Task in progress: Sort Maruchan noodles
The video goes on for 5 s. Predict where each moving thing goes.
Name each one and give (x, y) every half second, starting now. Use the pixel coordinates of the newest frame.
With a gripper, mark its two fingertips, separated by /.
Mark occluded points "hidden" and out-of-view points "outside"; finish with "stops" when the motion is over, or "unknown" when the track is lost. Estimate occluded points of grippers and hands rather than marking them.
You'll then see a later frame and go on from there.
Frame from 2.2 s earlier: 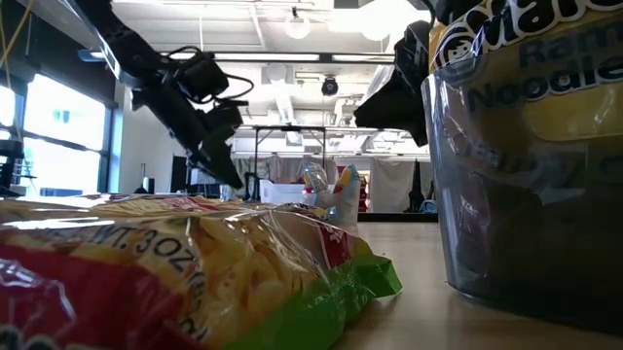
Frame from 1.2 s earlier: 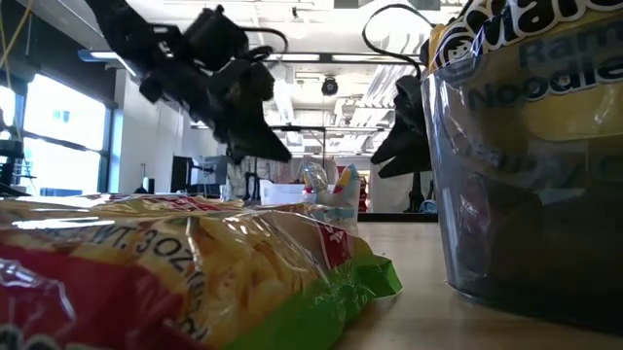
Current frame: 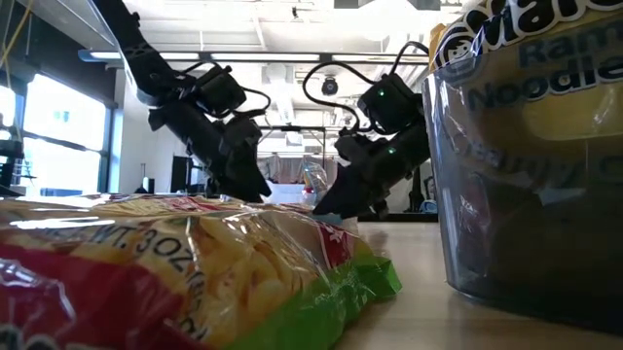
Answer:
ramen packet with light blue edges: (286, 217) (283, 211) (279, 206) (279, 195) (282, 176) (285, 157) (288, 131) (276, 92) (276, 64) (279, 59) (283, 61)
robot's left gripper: (262, 203)/(269, 195) (267, 199)/(272, 189) (279, 179)/(283, 167) (277, 198)/(280, 180) (276, 192)/(275, 178) (272, 162)/(270, 158) (283, 112)/(281, 109) (260, 76)/(258, 74) (260, 51)/(259, 50) (261, 45)/(260, 43) (263, 51)/(261, 47)
robot's right gripper: (315, 221)/(320, 226) (318, 228)/(318, 228) (319, 233)/(319, 233) (320, 233)/(320, 233) (319, 233)/(319, 233) (335, 180)/(335, 181) (320, 99)/(322, 121) (334, 82)/(330, 101) (317, 73)/(315, 96) (289, 56)/(289, 79) (289, 74)/(290, 80)

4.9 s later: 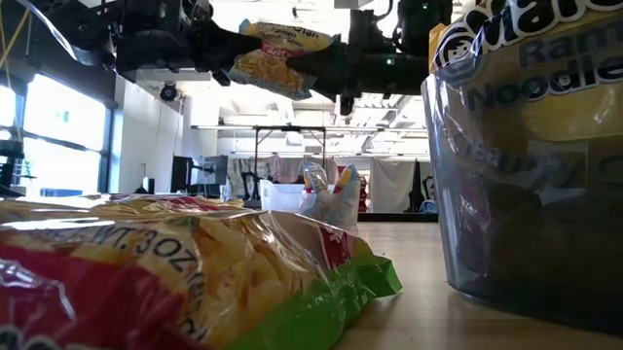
ramen packet with light blue edges: (280, 59) (293, 65) (309, 68) (313, 62) (307, 59) (303, 54) (303, 53) (304, 58) (297, 59) stops
robot's left gripper: (262, 46)/(261, 44) (257, 71)/(255, 59) (257, 80)/(256, 64) (272, 53)/(272, 36) (308, 38)/(308, 21) (298, 33)/(298, 20) (298, 29)/(297, 14) (290, 68)/(293, 40) (289, 69)/(292, 41) (289, 69)/(292, 42) (286, 65)/(288, 53)
robot's right gripper: (289, 70)/(290, 77) (295, 88)/(298, 91) (322, 84)/(327, 81) (337, 79)/(339, 70) (318, 71)/(319, 61) (319, 64)/(321, 54) (319, 65)/(320, 55) (322, 71)/(323, 61) (312, 71)/(314, 61) (303, 73)/(305, 63) (307, 75)/(312, 57)

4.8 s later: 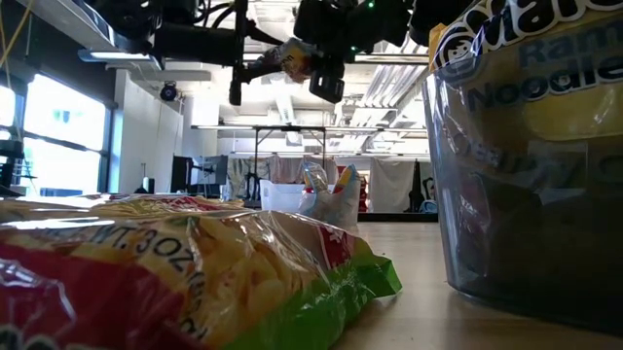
ramen packet with light blue edges: (295, 60) (297, 65) (288, 87) (276, 114) (283, 160) (284, 172) (285, 183) (289, 189) (297, 188) stops
robot's left gripper: (287, 66)/(290, 48) (280, 68)/(281, 63) (269, 82)/(270, 79) (265, 100)/(267, 98) (274, 144)/(276, 143) (274, 157)/(277, 156) (279, 161)/(280, 160) (282, 171)/(286, 169) (296, 167)/(301, 163) (300, 167)/(300, 166) (298, 177)/(302, 174)
robot's right gripper: (304, 74)/(307, 61) (326, 66)/(330, 47) (385, 66)/(386, 64) (402, 107)/(402, 107) (398, 113)/(398, 113) (393, 114)/(393, 114) (392, 115)/(392, 115) (390, 115)/(390, 115) stops

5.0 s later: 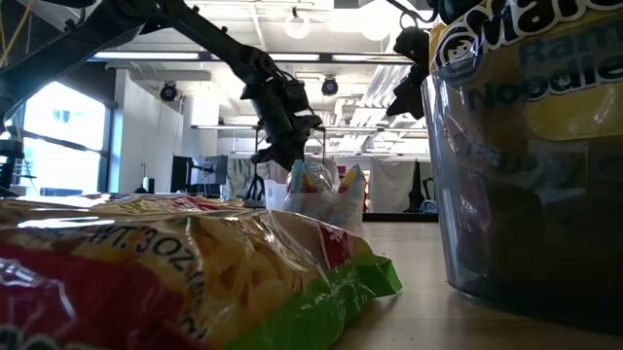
robot's left gripper: (298, 177)/(302, 174) (297, 157)/(302, 153) (267, 113)/(268, 112) (195, 157)/(200, 155) (187, 179)/(197, 177) (197, 184)/(201, 182) (199, 187)/(203, 187) (199, 191)/(202, 191) (193, 196)/(196, 195) stops

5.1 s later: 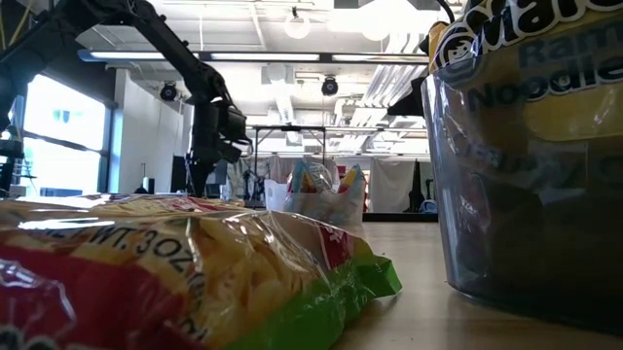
ramen packet with yellow edges: (208, 207) (218, 198) (223, 202) (226, 210) (230, 211) (237, 213) (237, 213) (251, 214) (256, 215) stops
robot's left gripper: (197, 196)/(197, 196) (202, 180)/(202, 180) (218, 153)/(218, 153) (230, 179)/(230, 179) (230, 208)/(230, 208) (235, 201)/(235, 201) (240, 178)/(240, 178) (238, 210)/(238, 210) (253, 176)/(253, 176) (249, 204)/(251, 200) (262, 215)/(262, 210)

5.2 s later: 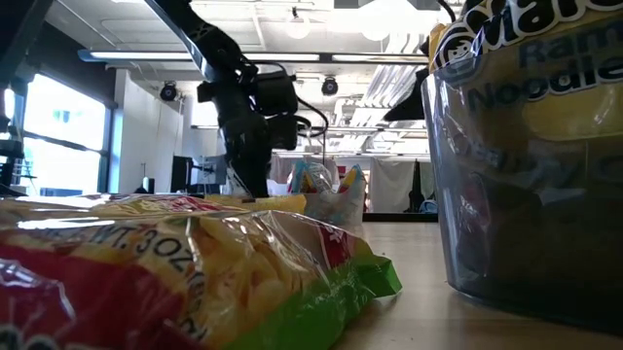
ramen packet with yellow edges: (256, 212) (306, 185) (319, 177) (314, 160) (308, 142) (357, 108) hidden hidden hidden hidden hidden
orange creamy chicken ramen packet: (537, 141) (537, 141) (537, 141) (537, 141) (537, 141) (537, 141) (535, 141) (532, 140) (529, 140) (527, 138) (524, 137)
robot's left gripper: (265, 208)/(265, 208) (308, 154)/(308, 154) (327, 136)/(327, 136) (333, 131)/(333, 131) (328, 115)/(328, 115) (291, 55)/(291, 54) (277, 49)/(277, 49) (277, 50)/(277, 50) (277, 56)/(276, 56) stops
robot's right gripper: (383, 123)/(383, 123) (359, 125)/(362, 141) (333, 155)/(341, 181) (306, 161)/(314, 183) (302, 152)/(303, 158) (334, 112)/(335, 121) (495, 43)/(499, 56) outside outside outside (578, 130)/(580, 146)

